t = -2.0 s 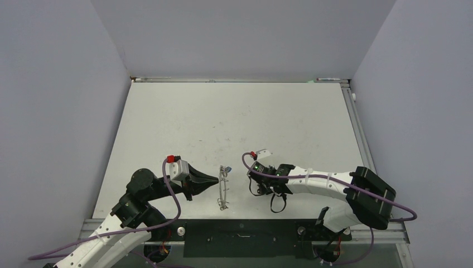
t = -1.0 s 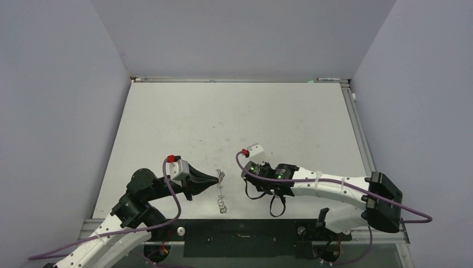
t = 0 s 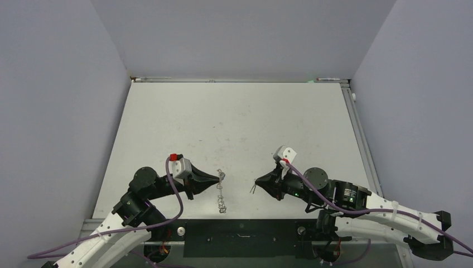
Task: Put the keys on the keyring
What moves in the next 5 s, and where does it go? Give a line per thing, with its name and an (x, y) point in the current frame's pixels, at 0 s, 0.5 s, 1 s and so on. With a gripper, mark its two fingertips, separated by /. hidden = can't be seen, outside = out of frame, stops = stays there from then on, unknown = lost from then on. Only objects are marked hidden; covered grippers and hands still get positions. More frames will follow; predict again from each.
key with black tag: (254, 187) (246, 191) (241, 189) (235, 189) (230, 187) (226, 185) stops
robot's right gripper: (255, 182)/(256, 180) (246, 187)/(247, 185) (241, 185)/(242, 183) (235, 185)/(236, 183) (226, 186)/(227, 184) (224, 183)/(224, 181) (223, 181)/(224, 179) stops

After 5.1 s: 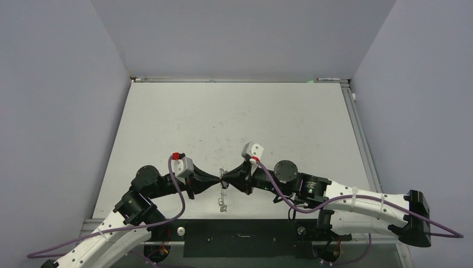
metal keyring disc: (222, 190) (223, 192) (224, 203) (228, 210) stops
key with blue tag: (225, 173) (221, 176) (218, 189) (213, 195) (213, 195) (213, 195) (213, 195) (213, 195) hidden hidden hidden
key with black tag: (225, 183) (227, 182) (225, 177) (235, 174) (252, 175) (258, 177) (263, 179) (266, 181) stops
robot's left gripper: (219, 178)/(220, 180) (219, 178)/(220, 180) (219, 178)/(220, 179) (217, 170)/(218, 172) (205, 168)/(214, 169) (222, 181)/(229, 185) (231, 183)/(235, 186) (231, 188)/(241, 191) (231, 186)/(240, 197) (230, 189)/(227, 206) (232, 193)/(227, 203)
robot's right gripper: (222, 178)/(223, 175) (223, 175)/(224, 173) (225, 174)/(226, 172) (237, 168)/(239, 166) (251, 170)/(253, 169) (257, 174)/(259, 173) (264, 175)/(266, 174) (267, 177)/(269, 177) (269, 178)/(271, 177) stops

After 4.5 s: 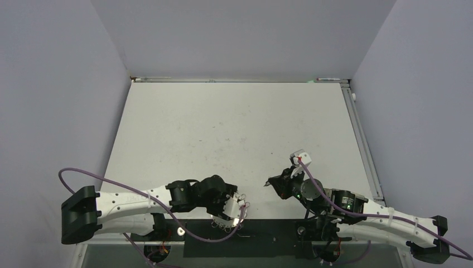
robot's left gripper: (229, 190)/(225, 205) (232, 193)/(228, 202) (239, 189)/(234, 196) (239, 188)/(236, 194) (242, 184)/(240, 192) (239, 182)/(243, 187) (241, 199)/(245, 204) (248, 200)/(253, 205) (246, 201)/(249, 204) (246, 203)/(247, 204) (236, 205)/(238, 206)

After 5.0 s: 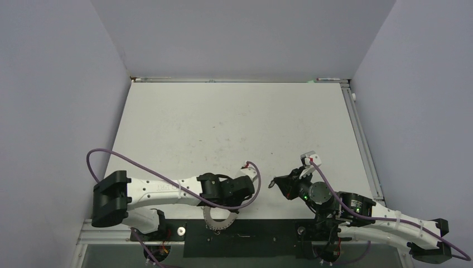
metal keyring disc: (220, 212) (212, 210) (208, 209) (209, 209) (209, 209) (209, 209) (209, 209) (210, 210) (219, 199) (238, 192) (244, 194)
key with blue tag: hidden hidden (197, 192) (197, 192) (197, 192) hidden hidden hidden hidden hidden (242, 218)
key with black tag: (272, 184) (272, 183) (272, 183) (271, 183) hidden hidden hidden hidden hidden (281, 196) (281, 196)
robot's left gripper: (236, 205)/(237, 206) (228, 198)/(229, 199) (227, 199)/(230, 203) (218, 194)/(225, 200) (205, 176)/(213, 182) (205, 173)/(213, 180) (204, 172)/(213, 179) (204, 173)/(213, 179) (209, 172)/(217, 179) (232, 176)/(240, 194) (238, 177)/(244, 197)
robot's right gripper: (274, 179)/(276, 178) (273, 179)/(274, 179) (273, 179)/(274, 179) (270, 183)/(273, 183) (245, 189)/(257, 186) (229, 200)/(238, 199) (223, 201)/(230, 201) (226, 200)/(228, 200) (226, 192)/(228, 191) (239, 177)/(241, 177) (251, 177)/(253, 177)

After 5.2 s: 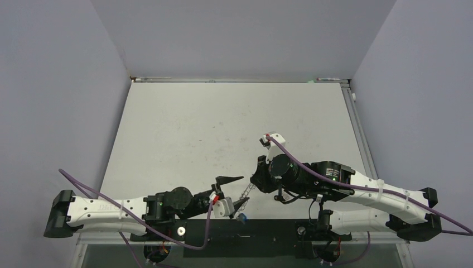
metal keyring disc: (245, 195) (248, 190) (243, 190) (242, 190) (241, 191) (239, 192) (243, 195) (238, 192) stops
key with blue tag: (242, 218) hidden hidden hidden hidden hidden (228, 212) (223, 209) (223, 208) (223, 208) hidden
robot's left gripper: (243, 177)/(249, 196) (249, 178)/(253, 190) (250, 180)/(252, 186) (249, 181)/(251, 187) (249, 181)/(251, 187) (249, 182)/(251, 188) (245, 184)/(247, 189) (244, 181)/(247, 186) (244, 180)/(247, 185) (244, 180)/(247, 185) (242, 177)/(249, 193)
robot's right gripper: (251, 180)/(254, 179) (250, 183)/(252, 182) (249, 185)/(251, 184) (248, 185)/(250, 184) (246, 187)/(248, 186) (244, 187)/(250, 184) (243, 182)/(250, 179) (239, 187)/(246, 183) (239, 186)/(245, 183) (241, 184)/(243, 183) (244, 186)/(246, 184)

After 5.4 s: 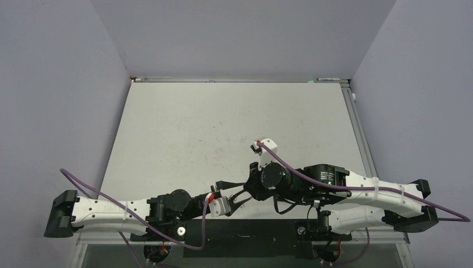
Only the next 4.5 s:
metal keyring disc: (239, 194) (239, 195) (238, 194) (236, 193) (231, 194) (228, 194) (230, 192) stops
robot's left gripper: (246, 184)/(250, 197) (246, 182)/(249, 191) (247, 181)/(250, 189) (247, 184)/(249, 188) (245, 185)/(246, 189) (239, 189)/(240, 192) (228, 187)/(229, 189) (224, 184)/(225, 186) stops
robot's right gripper: (245, 187)/(247, 186) (245, 188)/(247, 187) (244, 188)/(247, 187) (243, 189)/(245, 188) (236, 184)/(250, 177) (244, 178)/(256, 172) (262, 169)/(275, 166) (272, 176)/(292, 174) (278, 181)/(291, 183) (285, 192)/(295, 195)

